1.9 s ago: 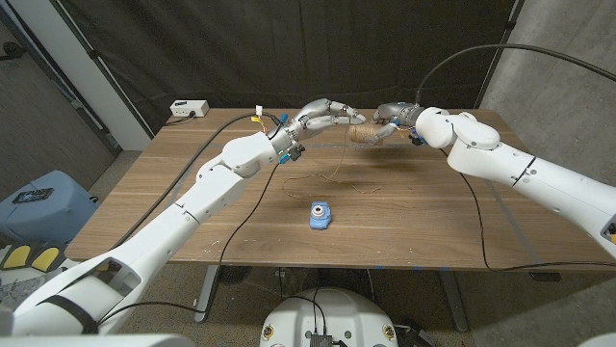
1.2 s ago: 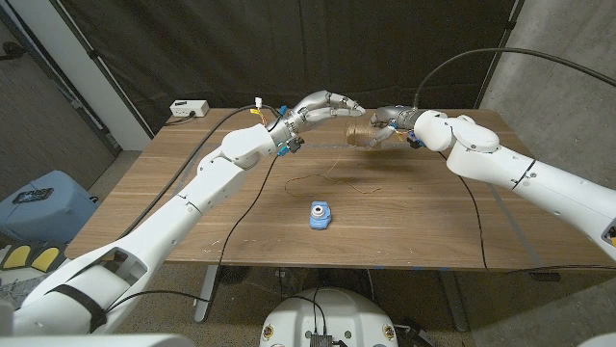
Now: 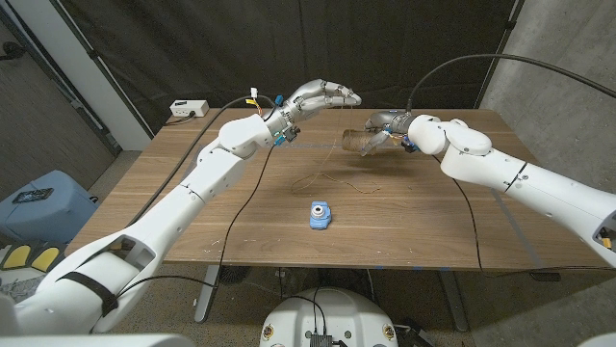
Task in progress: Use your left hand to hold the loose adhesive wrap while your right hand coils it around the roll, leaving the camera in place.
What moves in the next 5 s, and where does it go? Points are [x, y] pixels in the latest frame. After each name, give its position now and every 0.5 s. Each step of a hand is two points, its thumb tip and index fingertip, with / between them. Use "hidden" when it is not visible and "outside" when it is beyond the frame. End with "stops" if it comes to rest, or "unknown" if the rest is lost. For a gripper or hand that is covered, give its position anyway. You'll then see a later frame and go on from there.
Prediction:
roll of brown twine: [357, 141] [354, 143] [351, 145] [349, 146] [348, 149] [345, 152] [342, 154] [340, 154] stops
left robot hand: [356, 102]/[361, 100] [354, 99]/[360, 97] [353, 97]/[358, 95] [351, 96]/[357, 94] [350, 94]/[355, 92] [346, 92]/[351, 90] [343, 91]/[348, 89] [341, 89]/[346, 87] stops
right robot hand: [362, 154]/[366, 129] [359, 157]/[362, 132] [356, 159]/[359, 134] [354, 160]/[357, 135] [353, 162]/[355, 136] [351, 165]/[353, 138] [348, 167]/[350, 140] [346, 167]/[347, 140] [346, 167]/[346, 139] stops

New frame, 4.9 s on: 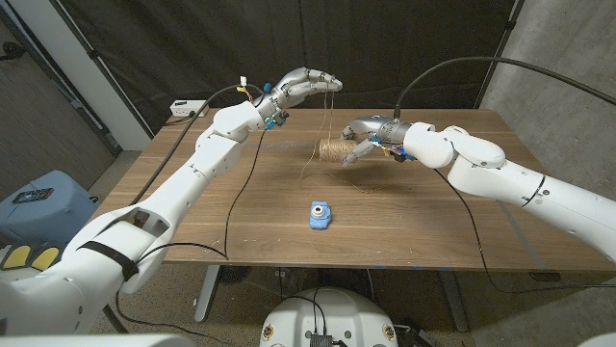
roll of brown twine: [338, 150] [337, 151] [337, 151] [338, 148] [339, 144] [340, 141] [341, 135] [342, 128] [343, 120] [344, 112] [340, 106]
left robot hand: [338, 88]/[343, 86] [337, 88]/[342, 86] [337, 90]/[342, 88] [335, 93]/[340, 91] [333, 97]/[338, 94] [331, 100]/[336, 97] [329, 104]/[334, 102] [326, 108]/[332, 106] [324, 114]/[330, 112] [322, 120]/[328, 118] [322, 125]/[328, 122]
right robot hand: [344, 164]/[344, 137] [343, 166]/[342, 138] [344, 165]/[342, 138] [345, 162]/[342, 134] [346, 159]/[343, 131] [347, 155]/[344, 127] [348, 150]/[346, 122] [348, 144]/[347, 115] [348, 137]/[348, 107] [348, 129]/[349, 98] [344, 124]/[345, 92]

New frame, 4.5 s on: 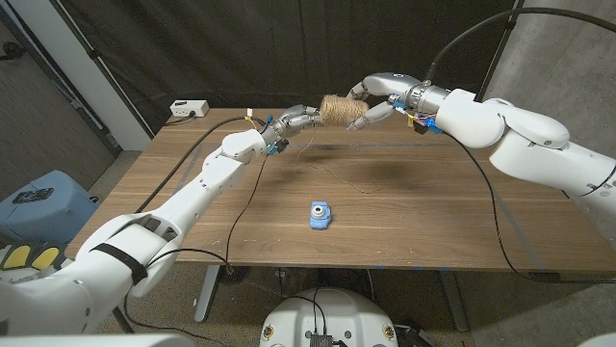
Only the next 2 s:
roll of brown twine: [344, 112] [340, 106] [336, 99] [333, 93] [332, 88]
left robot hand: [322, 120]/[328, 118] [322, 125]/[328, 122] [322, 130]/[328, 126] [322, 135]/[328, 130] [320, 140]/[325, 135]
right robot hand: [348, 129]/[349, 98] [344, 124]/[345, 92] [339, 118]/[341, 86] [336, 112]/[338, 80] [335, 107]/[337, 74]

